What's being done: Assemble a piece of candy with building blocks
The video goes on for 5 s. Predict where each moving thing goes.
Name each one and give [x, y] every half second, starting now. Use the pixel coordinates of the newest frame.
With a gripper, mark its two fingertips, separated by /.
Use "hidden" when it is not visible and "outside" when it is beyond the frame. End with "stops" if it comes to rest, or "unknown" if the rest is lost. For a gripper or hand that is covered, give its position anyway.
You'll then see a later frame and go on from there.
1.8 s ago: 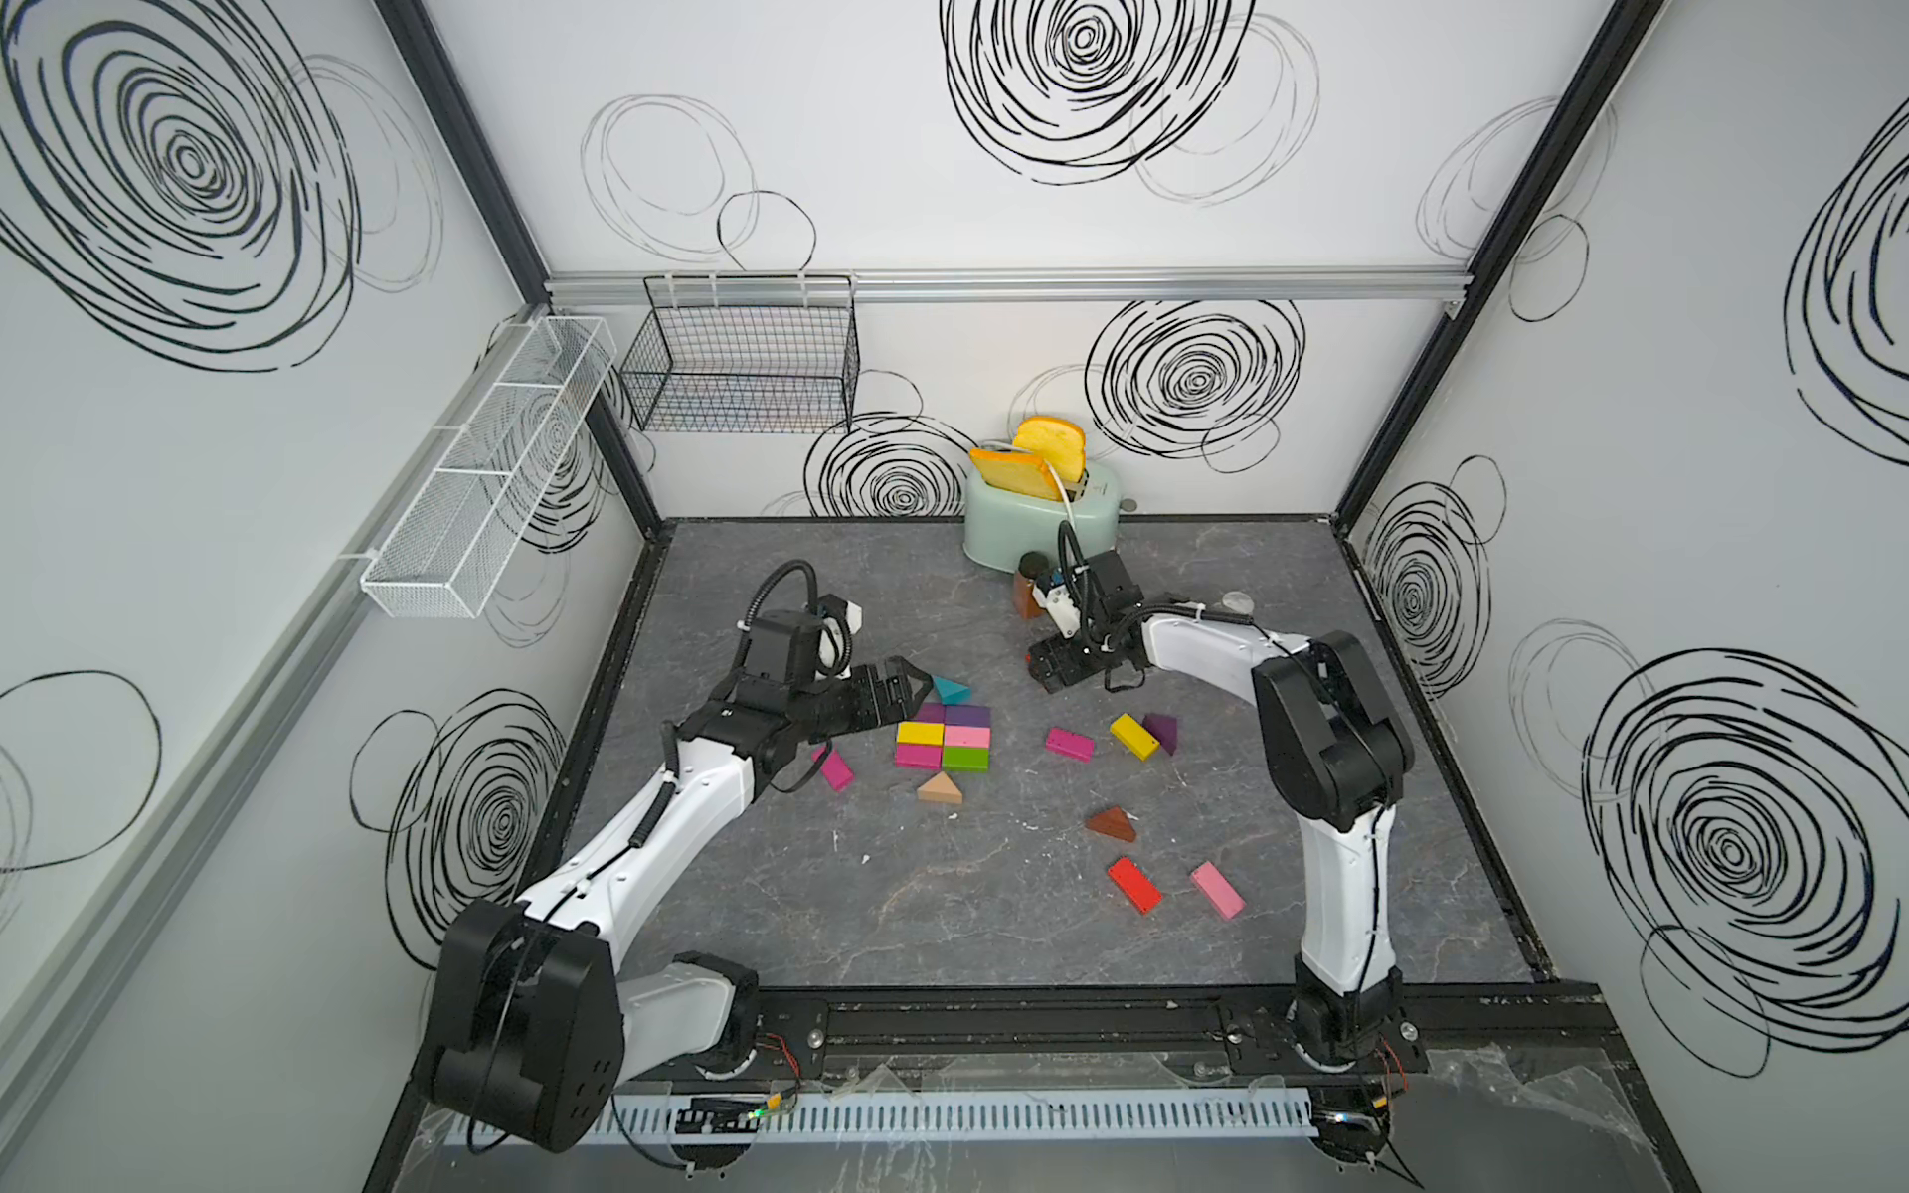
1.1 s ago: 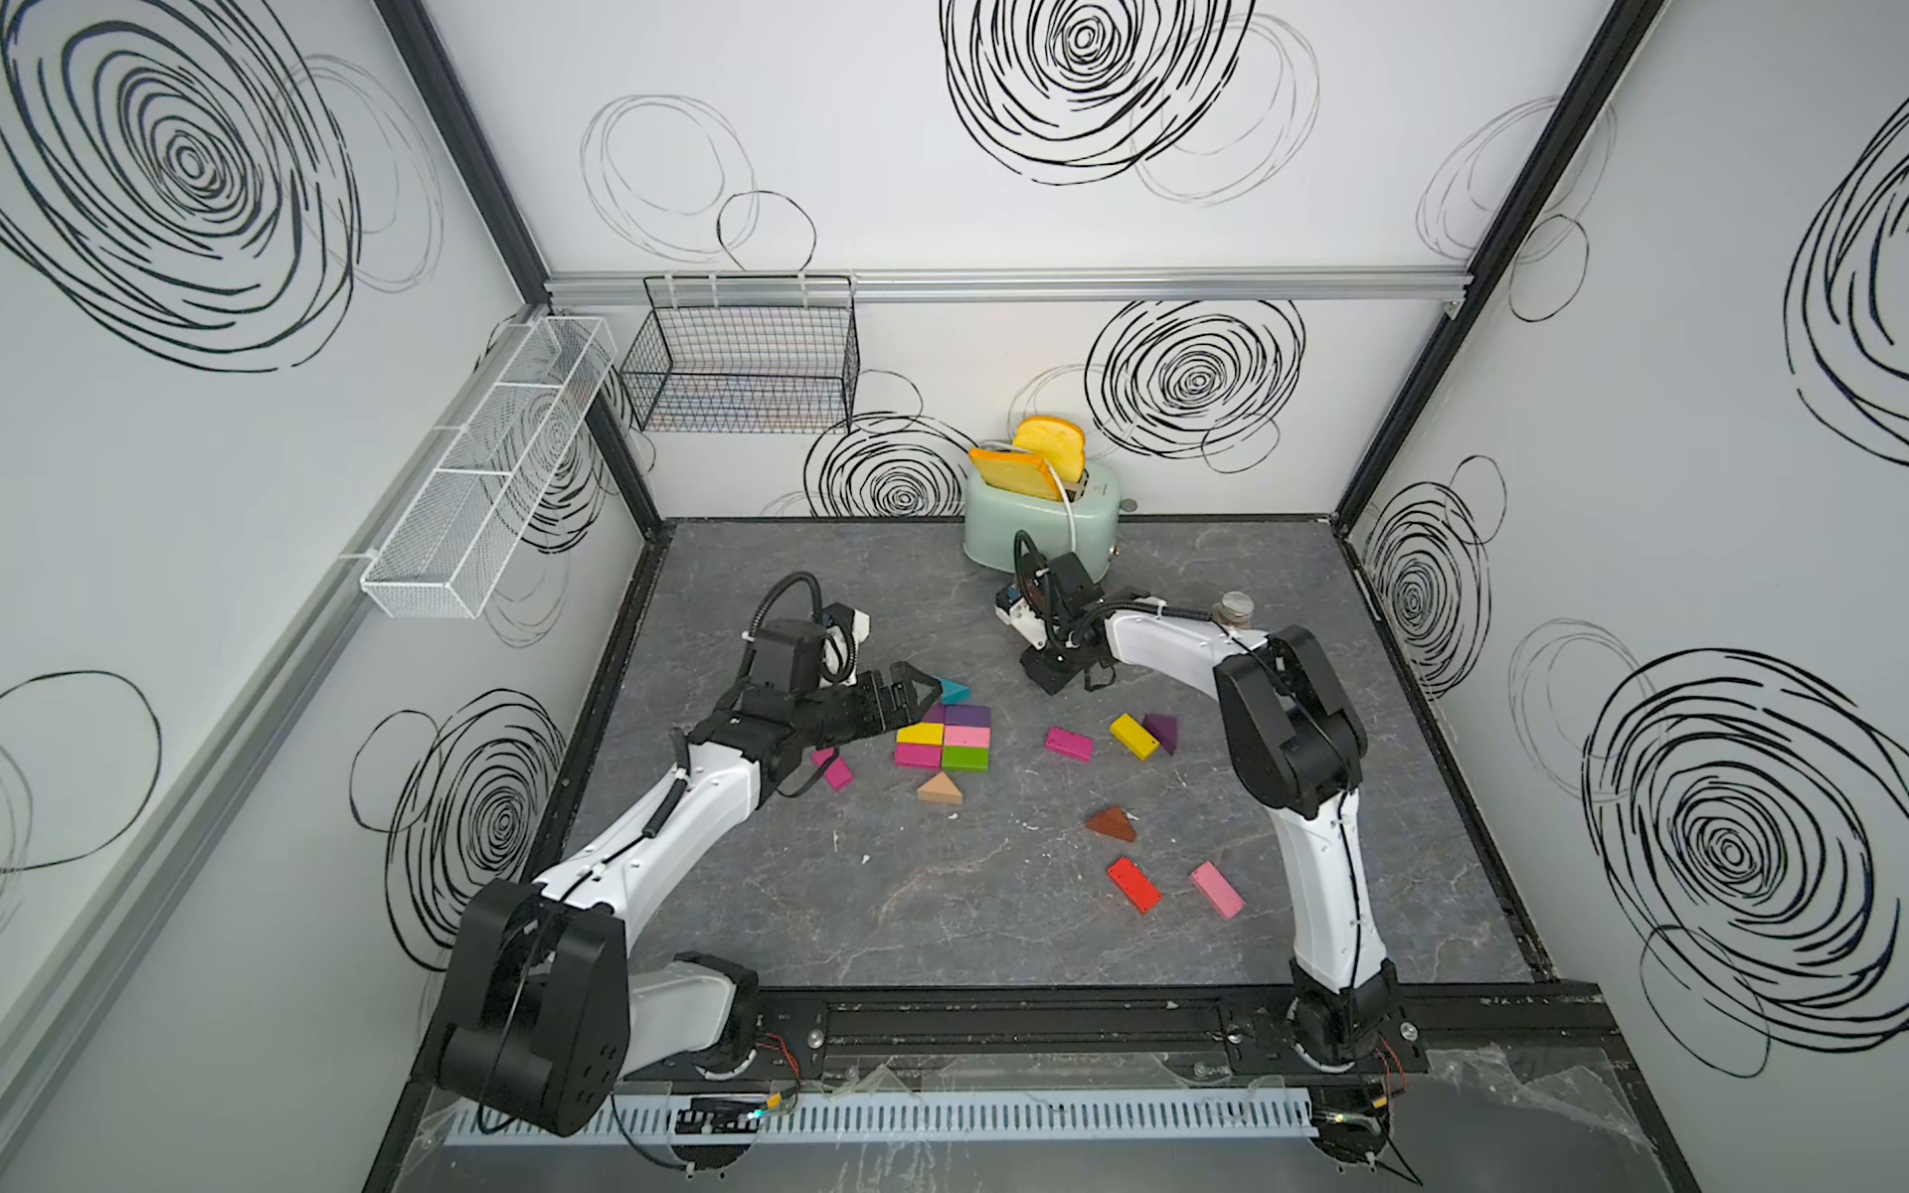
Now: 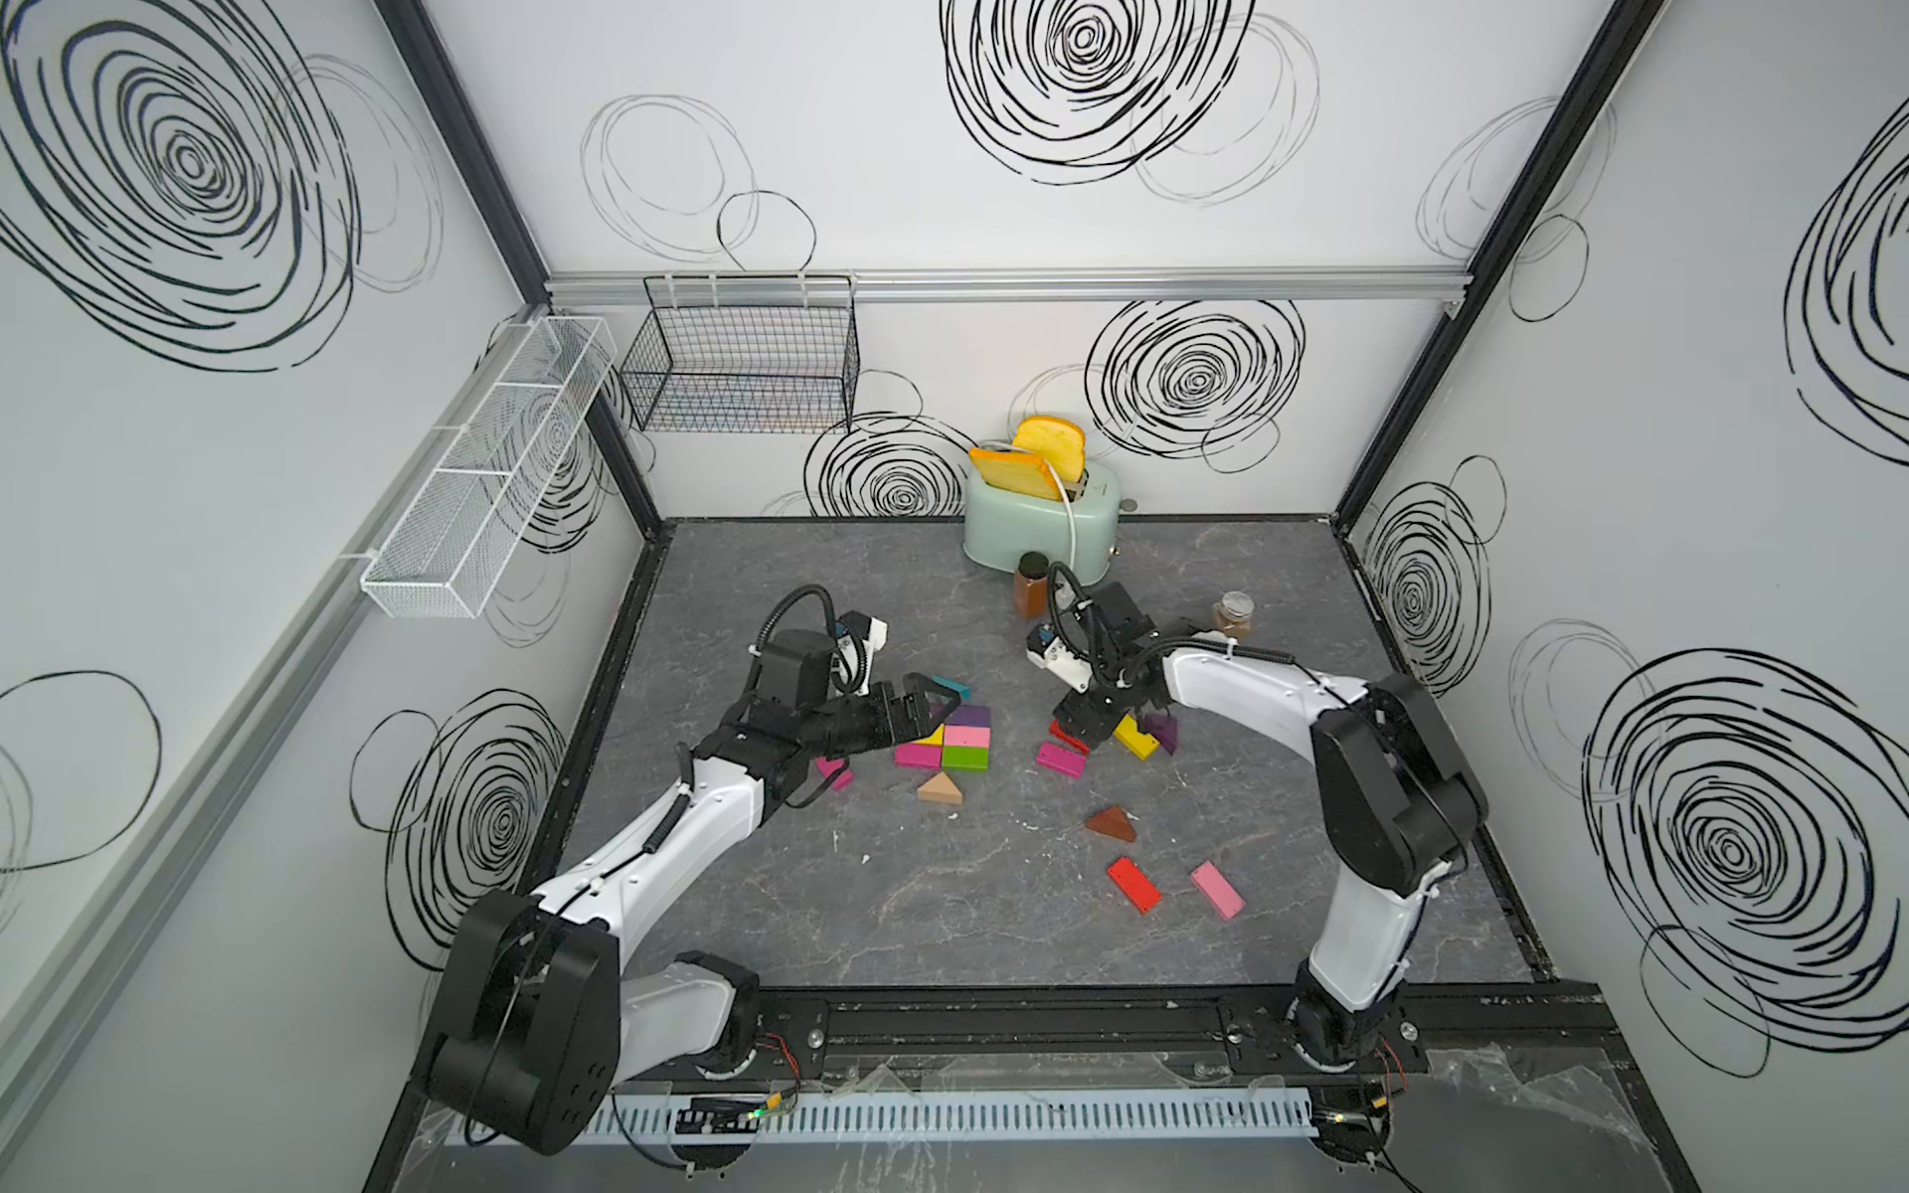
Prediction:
yellow rectangular block: [1134, 737] [1134, 737] [1136, 737] [1122, 721] hidden hidden [1080, 713] stops
left gripper: [954, 710]/[958, 695] [954, 713]/[958, 698] [954, 713]/[958, 698] [951, 715]/[954, 698] [945, 716]/[948, 698] [943, 716]/[946, 698] [955, 730]/[960, 712] [1000, 758]/[1006, 740] [1014, 781]/[1020, 767] [990, 781]/[996, 764] [958, 767]/[963, 752]
right gripper: [1056, 722]/[1092, 746] [1107, 734]/[1139, 749] [1113, 736]/[1146, 749] [1101, 719]/[1134, 731] [1077, 710]/[1108, 724] [1066, 711]/[1095, 728] [1091, 755]/[1111, 783] [1129, 833]/[1142, 866] [1110, 874]/[1127, 913] [1101, 874]/[1125, 913] [1097, 845]/[1124, 879]

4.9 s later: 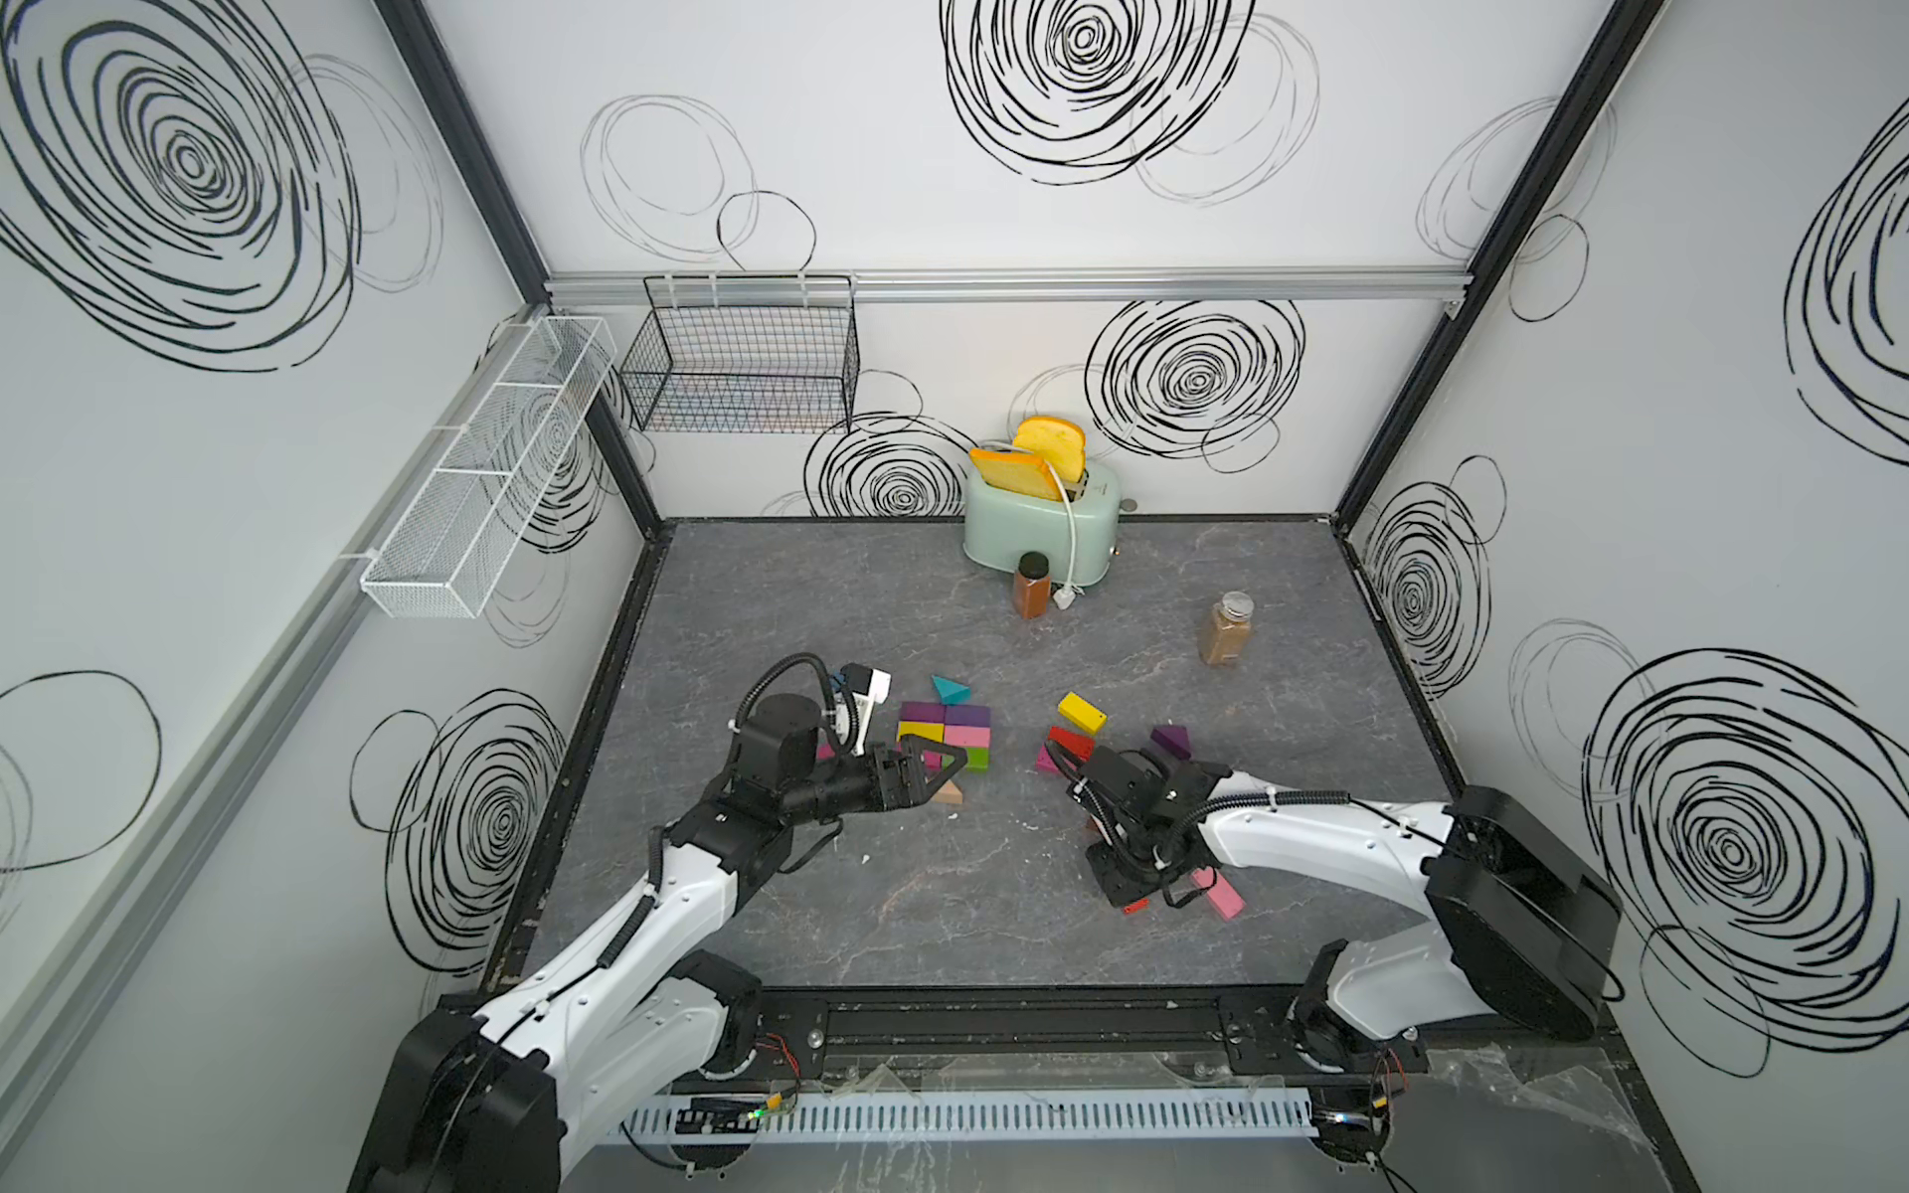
bright red rectangular block: [1125, 886] hidden hidden hidden hidden hidden [1136, 743] [1136, 743] [1136, 743] [1136, 743] hidden
magenta rectangular block: [832, 769] hidden hidden hidden hidden hidden [832, 769] hidden hidden hidden [1142, 792]
left gripper: [960, 769]/[966, 755] [948, 760]/[952, 742] [946, 752]/[951, 737] [937, 746]/[943, 728] [907, 757]/[912, 737] [877, 769]/[881, 746] [846, 778]/[856, 755] [838, 769]/[858, 751] [931, 769]/[948, 753] [1085, 798]/[1103, 780] [1138, 799]/[1166, 783]
right gripper: [1095, 868]/[1122, 904] [1107, 754]/[1132, 782] [1110, 746]/[1139, 769] [1113, 743]/[1142, 767] [1094, 736]/[1124, 764] [1076, 729]/[1106, 762] [1071, 719]/[1099, 756] [1088, 707]/[1115, 749] [1120, 703]/[1145, 751] [1188, 687]/[1207, 743] [1246, 670]/[1258, 730]

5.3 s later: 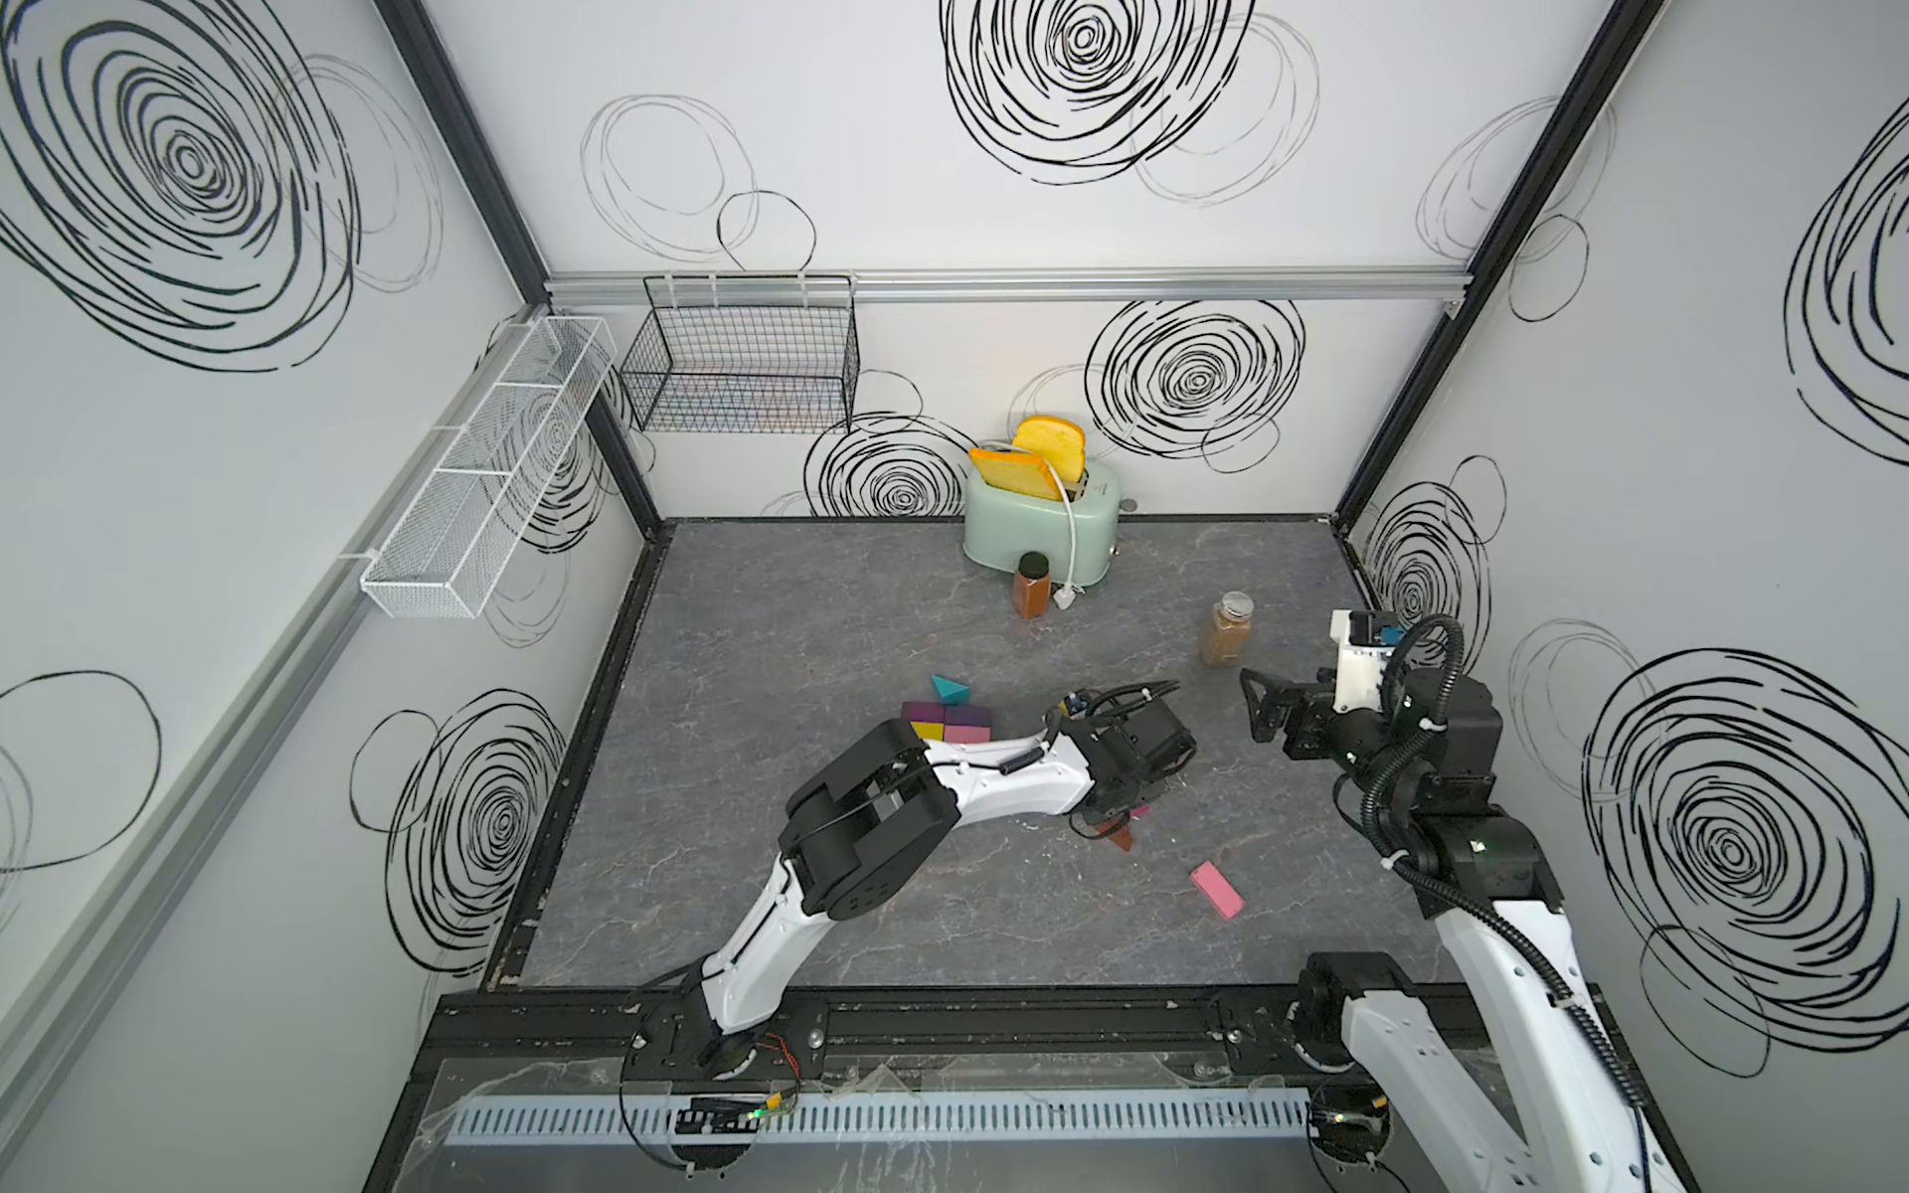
light pink rectangular block: [1217, 889] [1217, 889] [1217, 889] [1217, 889] [1212, 894] [1194, 905] [1178, 913] hidden hidden hidden hidden
left gripper: [1127, 799]/[1160, 784] [1125, 796]/[1160, 784] [1103, 805]/[1119, 784] [1090, 811]/[1093, 788] [1083, 806]/[1086, 790] [1064, 796]/[1068, 781] [1049, 790]/[1055, 775] [1040, 790]/[1045, 775] [1030, 790]/[1036, 775] [1003, 774]/[1009, 761] [975, 754]/[981, 737]
right gripper: [1244, 677]/[1256, 737] [1241, 677]/[1253, 737] [1192, 717]/[1205, 771] [1165, 777]/[1173, 826] [1170, 837]/[1168, 880] [1164, 862]/[1166, 900] [1151, 864]/[1159, 899] [1127, 825]/[1139, 857] [1104, 785]/[1120, 816] [1092, 770]/[1112, 800] [1089, 781]/[1114, 811]

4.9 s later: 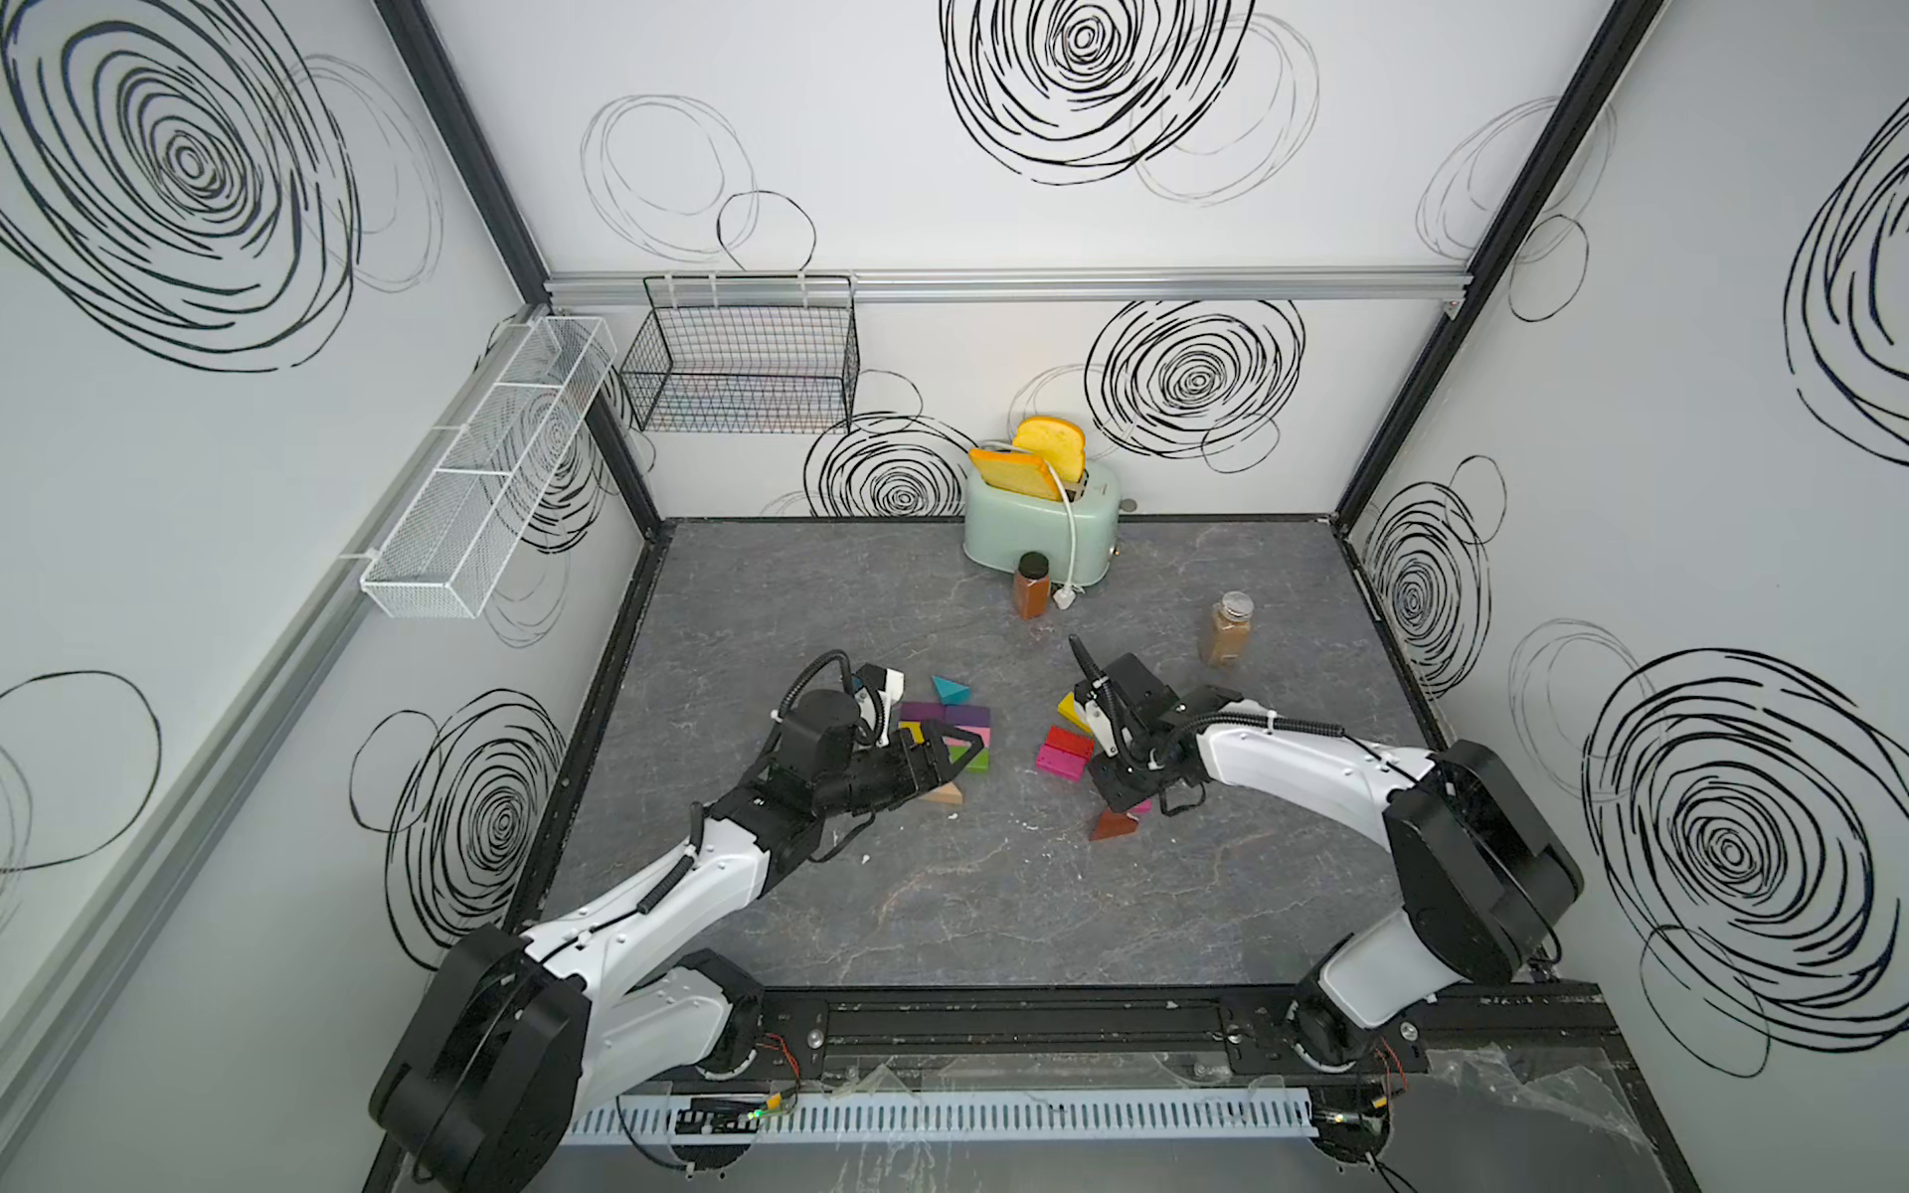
right gripper: [1092, 778]/[1116, 808] [1080, 790]/[1107, 823] [1083, 784]/[1110, 814] [1089, 784]/[1116, 817] [1131, 765]/[1148, 798] [1141, 768]/[1148, 801] [1134, 772]/[1139, 803] [1131, 767]/[1139, 795] [1120, 748]/[1135, 778] [1132, 749]/[1145, 779] [1102, 765]/[1119, 795]

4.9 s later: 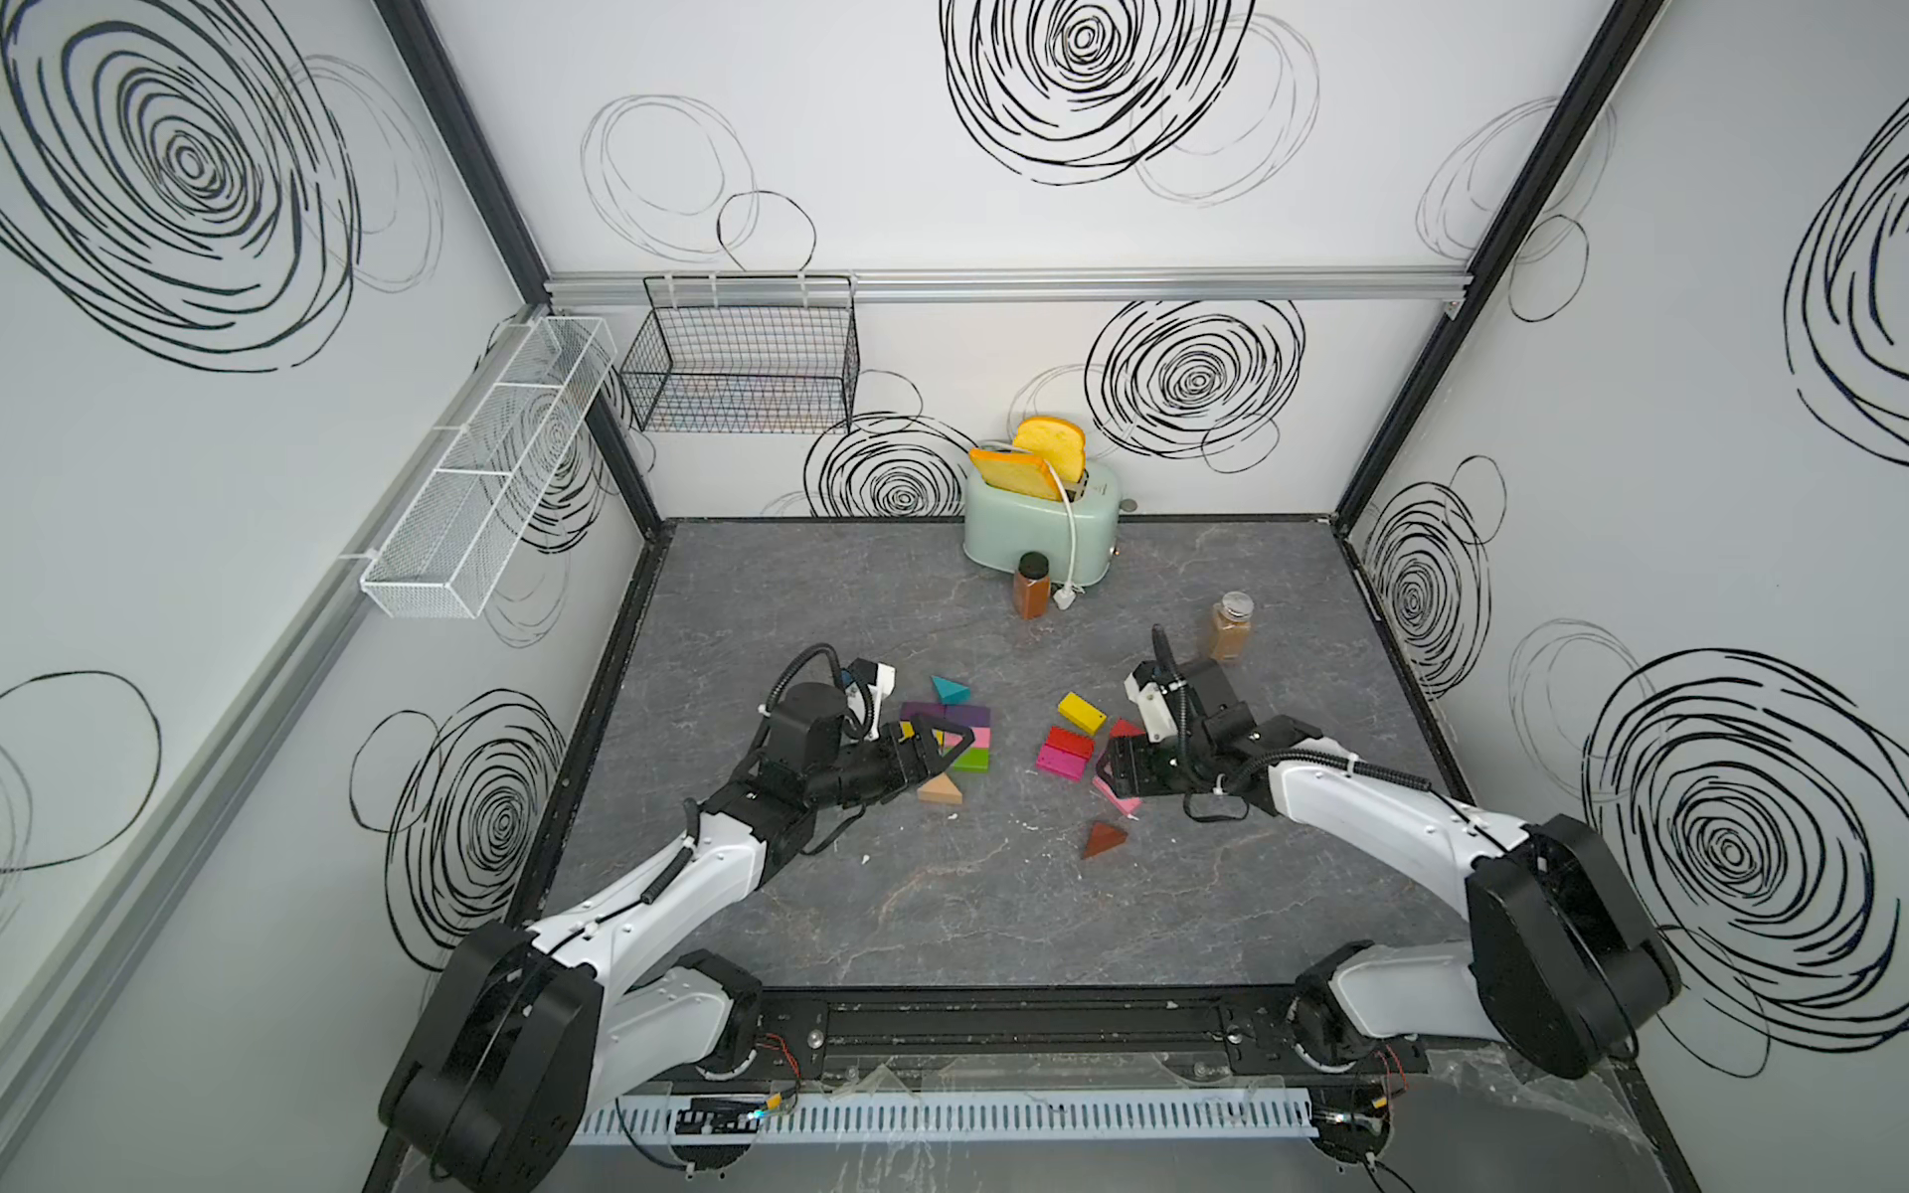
left gripper: [966, 746]/[972, 731] [965, 747]/[971, 732] [964, 748]/[970, 733] [963, 749]/[969, 734] [976, 749]/[982, 734] [1027, 784]/[1033, 766] [1074, 794]/[1078, 771] [1093, 783]/[1096, 757] [1102, 773]/[1105, 749] [1107, 762]/[1110, 738] [1110, 758]/[1113, 734]
right gripper: [1101, 764]/[1118, 793] [1107, 771]/[1120, 802] [1113, 778]/[1121, 811] [1117, 778]/[1123, 809] [1108, 761]/[1116, 795] [1097, 693]/[1108, 727] [1086, 659]/[1099, 688] [1080, 666]/[1096, 693] [1077, 672]/[1095, 699] stops

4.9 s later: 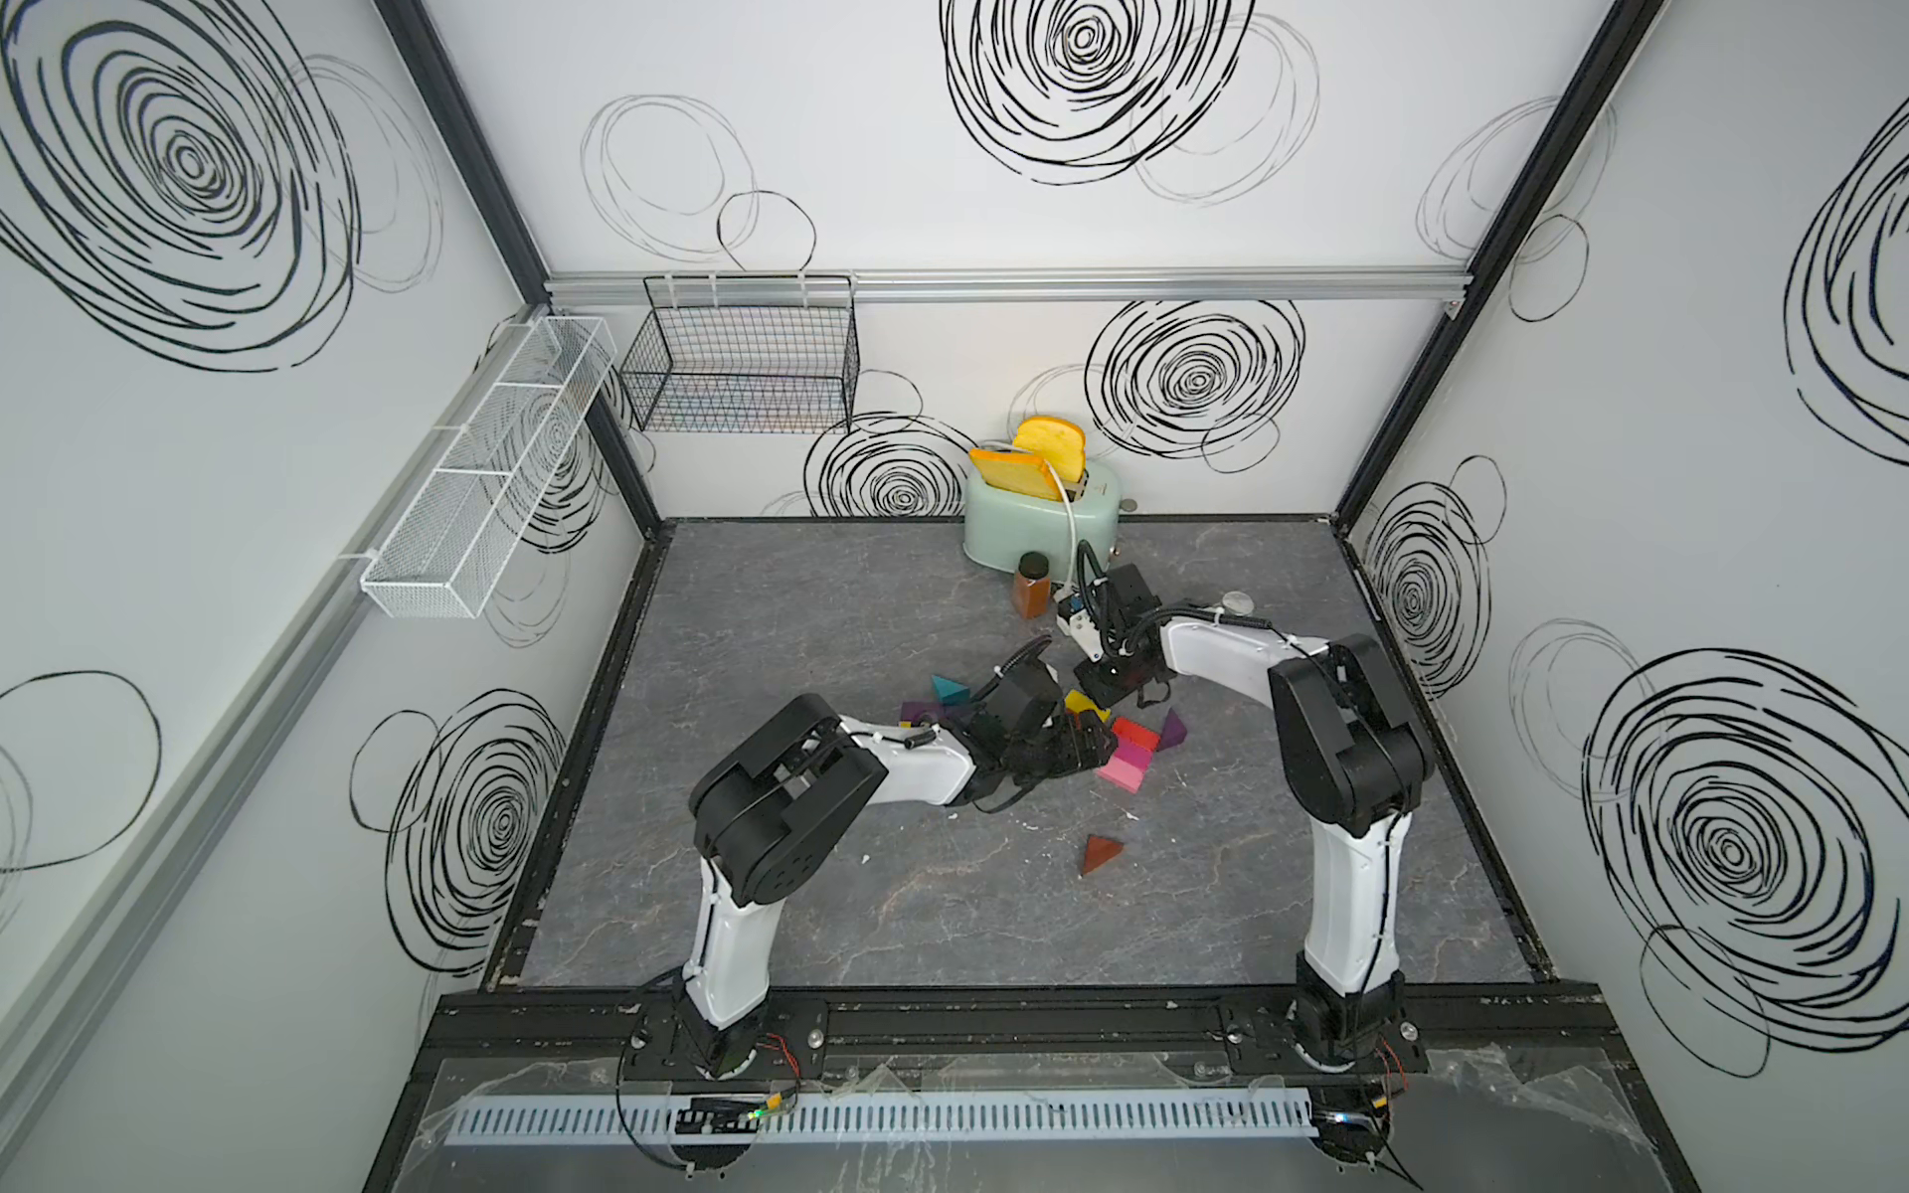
left gripper: [1110, 758]/[1113, 734] [1111, 758]/[1114, 734] [1113, 759]/[1116, 735] [1096, 743]/[1099, 720] [1092, 687]/[1097, 665] [1102, 662]/[1108, 640] [1107, 673]/[1114, 652] [1109, 683]/[1118, 662] [1110, 683]/[1118, 662] [1110, 686]/[1118, 665] [1083, 698]/[1089, 677]
right gripper: [1080, 680]/[1101, 707] [1089, 687]/[1112, 712] [1098, 691]/[1121, 715] [1105, 670]/[1125, 696] [1126, 663]/[1146, 694] [1154, 664]/[1175, 700] [1163, 659]/[1184, 698] [1163, 659]/[1184, 698] [1163, 659]/[1184, 698] [1163, 659]/[1184, 698] [1145, 656]/[1160, 689]

